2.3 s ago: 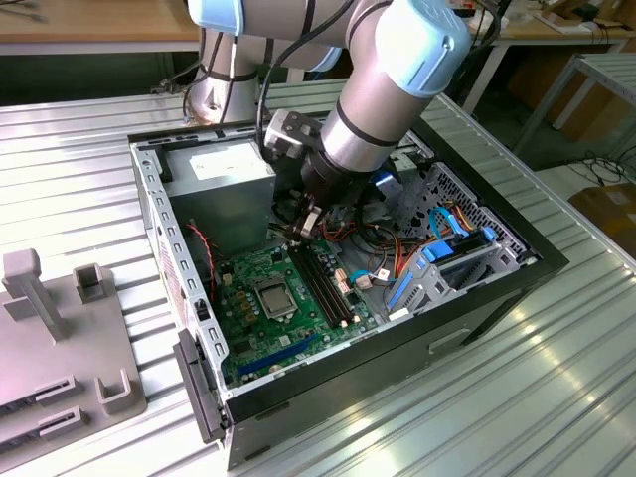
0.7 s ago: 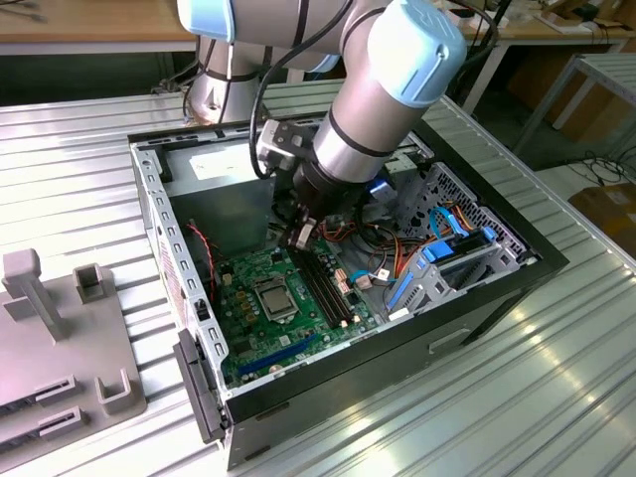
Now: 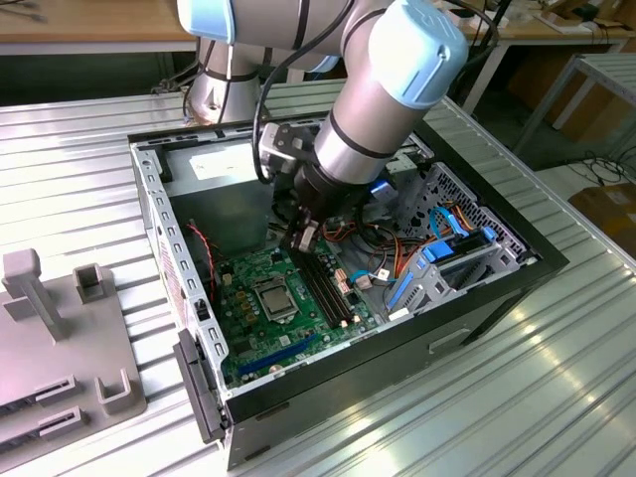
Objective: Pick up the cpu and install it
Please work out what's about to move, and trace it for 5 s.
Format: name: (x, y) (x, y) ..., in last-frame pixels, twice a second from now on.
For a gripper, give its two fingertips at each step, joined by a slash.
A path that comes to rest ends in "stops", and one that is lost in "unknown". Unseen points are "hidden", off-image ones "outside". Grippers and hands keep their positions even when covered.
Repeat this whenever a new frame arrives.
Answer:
gripper: (286, 247)/(286, 248) (288, 249)/(288, 249) (290, 253)/(290, 253) (289, 255)/(289, 255) (290, 257)/(290, 257) (298, 256)/(298, 256) (298, 256)/(298, 257) (296, 259)/(296, 259) stops

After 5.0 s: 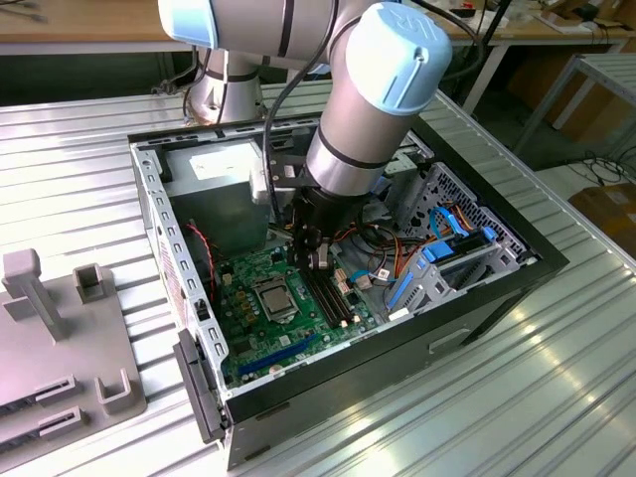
gripper: (294, 262)/(294, 262) (296, 259)/(296, 259) (294, 260)/(294, 260) (294, 265)/(294, 266) (297, 271)/(297, 271) (299, 274)/(299, 275) (299, 277)/(299, 277) (299, 277)/(299, 277) (299, 277)/(299, 277) (300, 279)/(300, 280) (302, 283)/(302, 283)

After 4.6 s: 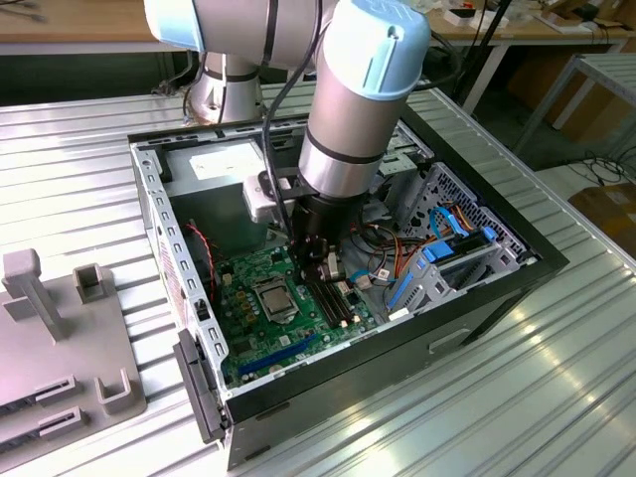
gripper: (300, 280)/(300, 281) (302, 284)/(302, 284) (302, 285)/(302, 285) (302, 287)/(302, 288) (303, 292)/(304, 293) (304, 296)/(304, 297) (303, 298)/(303, 298) (304, 302)/(304, 302) stops

